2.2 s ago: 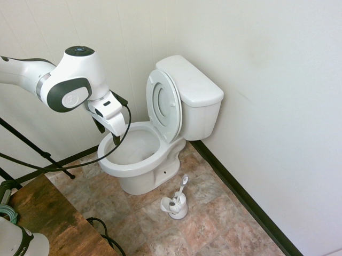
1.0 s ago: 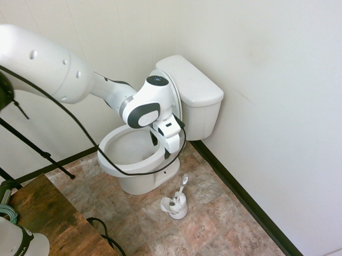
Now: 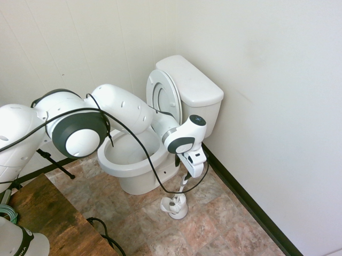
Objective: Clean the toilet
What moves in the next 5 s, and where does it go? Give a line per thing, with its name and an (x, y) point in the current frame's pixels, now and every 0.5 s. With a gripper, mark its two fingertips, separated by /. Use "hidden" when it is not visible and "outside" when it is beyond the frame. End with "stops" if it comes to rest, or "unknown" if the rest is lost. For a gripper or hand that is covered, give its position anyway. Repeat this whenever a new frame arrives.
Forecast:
white toilet brush: (178, 196) (178, 196) (178, 196) (178, 196) (178, 195) (178, 194) (178, 192) (179, 185) (170, 170) (158, 154) (145, 137)
robot gripper: (176, 166)/(185, 180) (178, 175)/(187, 188) (179, 175)/(187, 188) (181, 175)/(187, 185) (182, 177)/(185, 182) (182, 176)/(185, 181) (180, 174)/(183, 179) (179, 166)/(182, 171) (165, 146)/(170, 153) (150, 129)/(155, 135) (136, 113)/(140, 119)

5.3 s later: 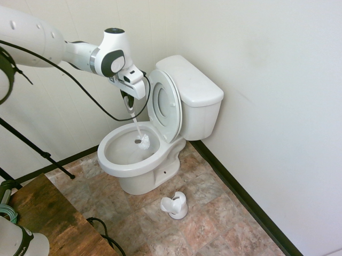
white toilet brush: (137, 125) (141, 134) (144, 134) (140, 133) (132, 136) (129, 142) (138, 142) (147, 142) (144, 134) (139, 131) (133, 123)
robot gripper: (127, 103)/(131, 108) (132, 113)/(135, 117) (135, 114)/(139, 118) (130, 113)/(134, 117) (121, 116)/(124, 121) (119, 124)/(123, 129) (130, 124)/(134, 129) (142, 124)/(146, 129) (138, 115)/(142, 119) (132, 110)/(136, 115) (122, 100)/(127, 104)

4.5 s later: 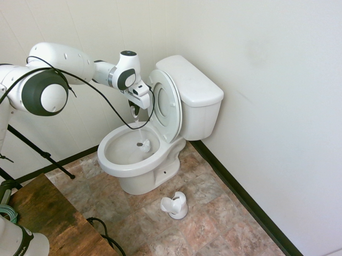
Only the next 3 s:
white toilet brush: (139, 131) (133, 123) (146, 132) (160, 142) (167, 154) (168, 170) (170, 186)
robot gripper: (133, 111)/(136, 116) (123, 100)/(127, 105) (135, 108)/(140, 113) (149, 116)/(154, 122) (159, 130)/(163, 136) (164, 147)/(168, 152) (170, 164)/(173, 169)

